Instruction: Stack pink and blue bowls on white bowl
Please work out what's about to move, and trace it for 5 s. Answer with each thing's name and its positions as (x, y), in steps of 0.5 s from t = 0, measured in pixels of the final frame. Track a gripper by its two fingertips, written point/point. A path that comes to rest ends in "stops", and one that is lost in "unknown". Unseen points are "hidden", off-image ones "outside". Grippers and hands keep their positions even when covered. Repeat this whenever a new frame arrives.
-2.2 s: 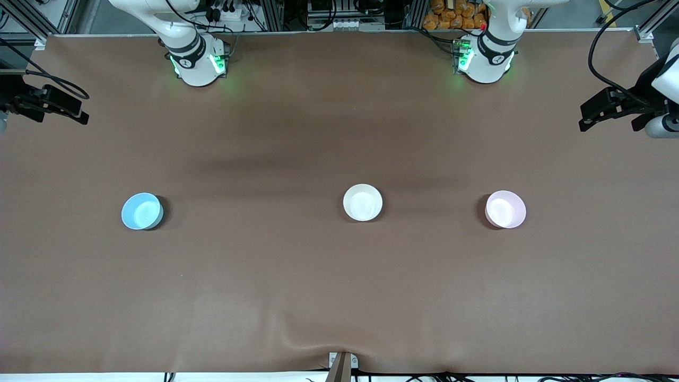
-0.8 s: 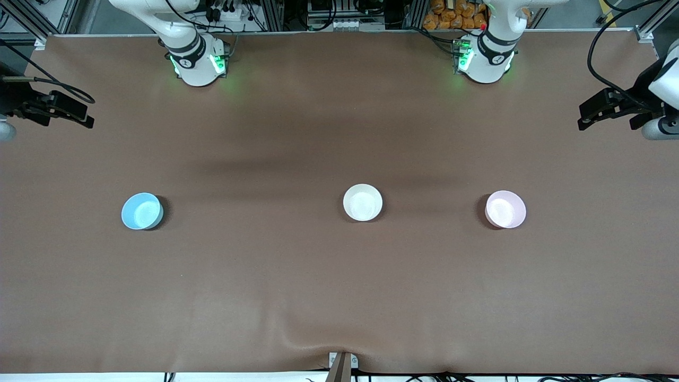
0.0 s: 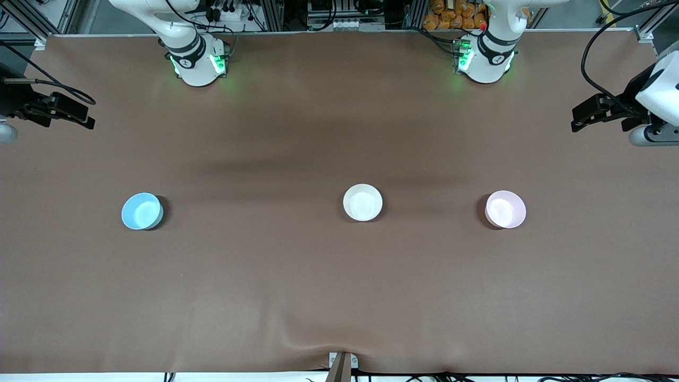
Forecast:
robot's left gripper: (574, 129)/(620, 127) (571, 129)/(616, 128) (561, 145)/(603, 144) (548, 162)/(587, 161) (521, 192)/(555, 191) (515, 206)/(546, 205) (512, 215)/(541, 213) (510, 221)/(539, 219) stops
robot's right gripper: (52, 123)/(92, 125) (53, 125)/(93, 127) (53, 126)/(93, 128) (56, 127)/(96, 128) (57, 127)/(97, 128) (58, 128)/(98, 129) (60, 128)/(100, 129) stops

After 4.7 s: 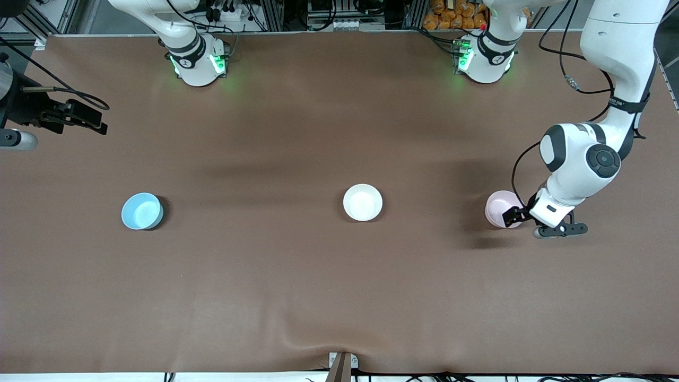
pink bowl: (506, 209) (506, 209) (506, 209) (506, 209) (505, 210) (497, 215) (490, 220) (479, 224) (458, 224) (435, 219) (410, 212)
robot's left gripper: (508, 225)/(535, 222) (515, 224)/(542, 221) (518, 217)/(545, 215) (517, 212)/(539, 211) (522, 211)/(525, 211) (518, 213)/(519, 213) (508, 220)/(509, 220) (497, 225)/(498, 225) (479, 224)/(480, 224) (452, 217)/(453, 217) (430, 209)/(430, 209)
robot's right gripper: (64, 130)/(104, 130) (65, 130)/(105, 130) (67, 131)/(107, 131) (61, 134)/(102, 136) (69, 143)/(107, 146) (74, 160)/(109, 164) (75, 172)/(107, 175) (95, 184)/(124, 187) (100, 187)/(127, 191) (107, 192)/(134, 196) (112, 199)/(137, 204)

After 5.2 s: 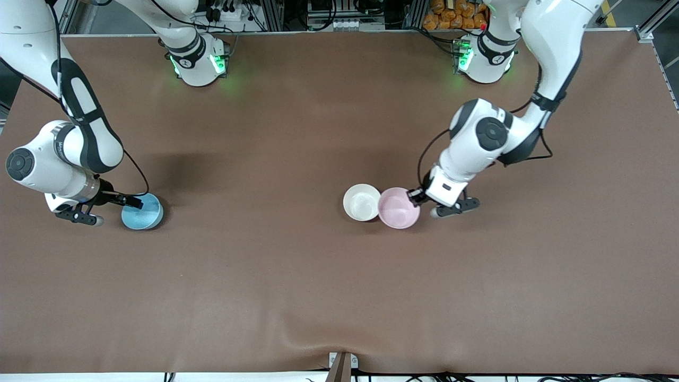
pink bowl: (399, 208) (371, 199) (364, 201) stops
blue bowl: (142, 211) (142, 210) (139, 211) (133, 211) (137, 206) (188, 203) (265, 199) (319, 202) (340, 205) (351, 204) (356, 203)
robot's left gripper: (415, 204)/(416, 204) (384, 195)/(385, 194) (380, 196)/(381, 196) (375, 197)/(380, 196) (390, 204)/(419, 193) (472, 206)/(506, 195) (536, 188)/(574, 178) (572, 166)/(613, 159) (572, 158)/(613, 152) (571, 151)/(612, 144) (573, 151)/(614, 143)
robot's right gripper: (115, 200)/(139, 205) (123, 202)/(137, 206) (128, 207)/(128, 207) (114, 207)/(115, 208) (119, 205)/(119, 205) (173, 203)/(174, 203) (247, 194)/(248, 194) (305, 196)/(306, 197) (333, 195)/(334, 196) (337, 196)/(337, 197) (344, 192)/(345, 192)

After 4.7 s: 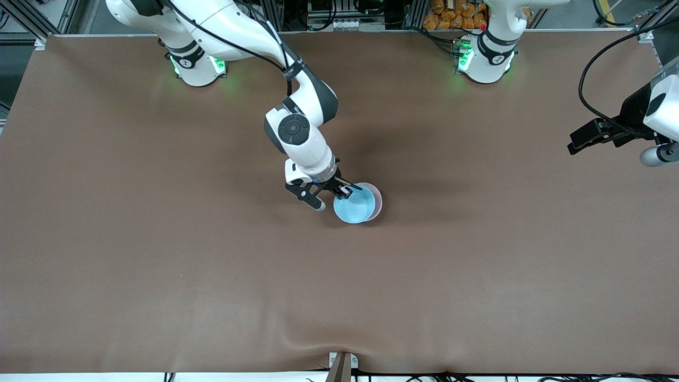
robot's right gripper: (340, 196)/(340, 196) (344, 191)/(345, 192) (345, 191)/(346, 191) (345, 190)/(349, 192) (329, 192)/(350, 204) (258, 198)/(288, 207) (173, 199)/(207, 203) (87, 174)/(122, 175) (44, 138)/(83, 138) (40, 128)/(81, 126) (35, 123)/(77, 122)

